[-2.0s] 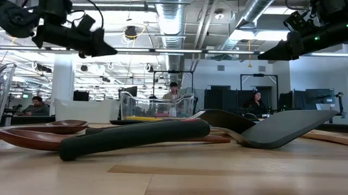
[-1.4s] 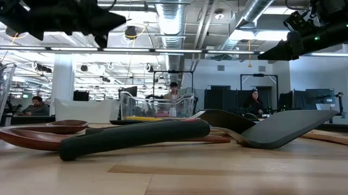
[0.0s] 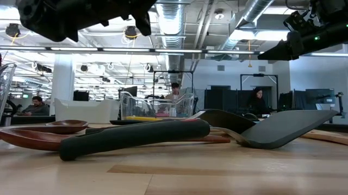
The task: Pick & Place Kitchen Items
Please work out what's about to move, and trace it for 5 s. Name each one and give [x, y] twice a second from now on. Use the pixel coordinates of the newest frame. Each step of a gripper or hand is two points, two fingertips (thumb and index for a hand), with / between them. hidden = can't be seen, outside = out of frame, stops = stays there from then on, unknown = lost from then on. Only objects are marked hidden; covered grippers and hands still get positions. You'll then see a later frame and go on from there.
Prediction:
robot's left gripper: outside outside outside [154, 14]/[154, 14] [130, 25]/[130, 25] [117, 14]/[117, 14] stops
robot's right gripper: [258, 58]/[258, 58] [258, 58]/[258, 58] [257, 53]/[257, 53] [251, 42]/[251, 42] [230, 55]/[230, 55] [221, 85]/[221, 85] [216, 100]/[216, 100] [228, 116]/[228, 116] [219, 115]/[218, 115] [217, 114]/[213, 114] [216, 117]/[214, 116]

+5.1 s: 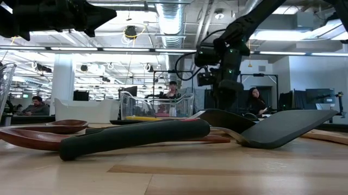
blue silicone spatula: hidden hidden hidden [224, 123] [224, 123] [226, 115] [217, 86] [205, 49] [186, 31] [167, 45] [157, 64]
robot's right gripper: [218, 121]/[216, 120] [222, 129]/[220, 128] [222, 130]/[220, 129] [220, 130]/[220, 130] [223, 131]/[223, 131] [230, 127]/[230, 127] [226, 89]/[226, 89] [209, 54]/[208, 54] [185, 34]/[185, 34] [167, 50]/[167, 50] [158, 71]/[159, 71]

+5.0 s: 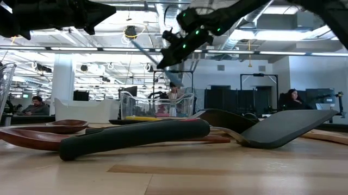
blue silicone spatula: [157, 63] [159, 76] [163, 86] [163, 96] [159, 104] stops
clear plastic bin with colourful utensils: [157, 108] [157, 108] [157, 108] [168, 108] stops
human hand: outside outside outside [295, 42]/[300, 48] [304, 14]/[310, 18] outside outside outside outside outside outside
robot's right gripper: [158, 68]/[158, 68] [158, 81]/[159, 81] [165, 89]/[165, 89] [163, 98]/[163, 98] [163, 98]/[166, 99] [168, 79]/[169, 80] [178, 77]/[178, 77] [184, 38]/[184, 38] outside [232, 12]/[232, 12] [249, 69]/[249, 69]

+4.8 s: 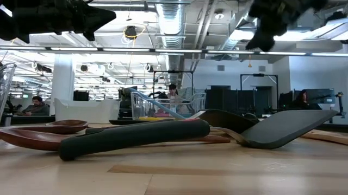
robot's left gripper: [116, 14]/[116, 14] [116, 13]/[116, 13] [116, 13]/[116, 13] [110, 1]/[110, 1] outside [185, 15]/[185, 15] [202, 45]/[203, 45] [221, 59]/[221, 59] [199, 82]/[199, 82] [197, 92]/[200, 90] [190, 112]/[203, 105]
robot's right gripper: [247, 50]/[247, 50] [248, 83]/[248, 83] [235, 76]/[235, 76] [232, 72]/[232, 72] [229, 58]/[229, 58] [233, 56]/[233, 56] [256, 18]/[256, 18] [279, 5]/[279, 5] [287, 1]/[287, 1] stops

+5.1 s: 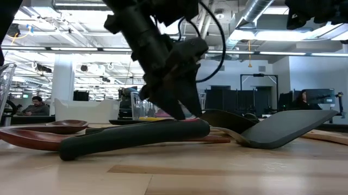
black turner spatula: [182, 123] [182, 123] [183, 122] [184, 120] [181, 122] [178, 122] [173, 122] [170, 121] [172, 93] [163, 40] [123, 14]
robot's left gripper: [185, 119]/[198, 113] [190, 126]/[204, 118] [202, 133]/[216, 126] [206, 130]/[209, 129] [207, 127]/[209, 126] [208, 127]/[210, 125] [211, 124]/[212, 123] [212, 123]/[213, 122] [217, 110]/[217, 109] [200, 18]/[201, 18] [152, 2]/[152, 1]

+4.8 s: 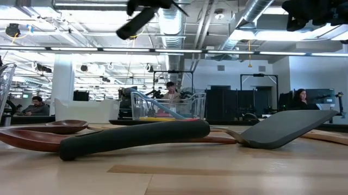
black turner spatula: [148, 14] [86, 14] [111, 10] [56, 27] [21, 42] [15, 52] [15, 57] [17, 63] [23, 72] [25, 74] [26, 75]
robot's left gripper: [170, 5]/[170, 5] [116, 16]/[116, 16] outside [31, 31]/[31, 31] outside outside outside outside outside outside [77, 17]/[77, 16]
robot's right gripper: [284, 6]/[284, 6] [283, 6]/[283, 6] [282, 8]/[282, 8] [282, 8]/[282, 8] [279, 13]/[279, 13] [270, 25]/[270, 25] stops

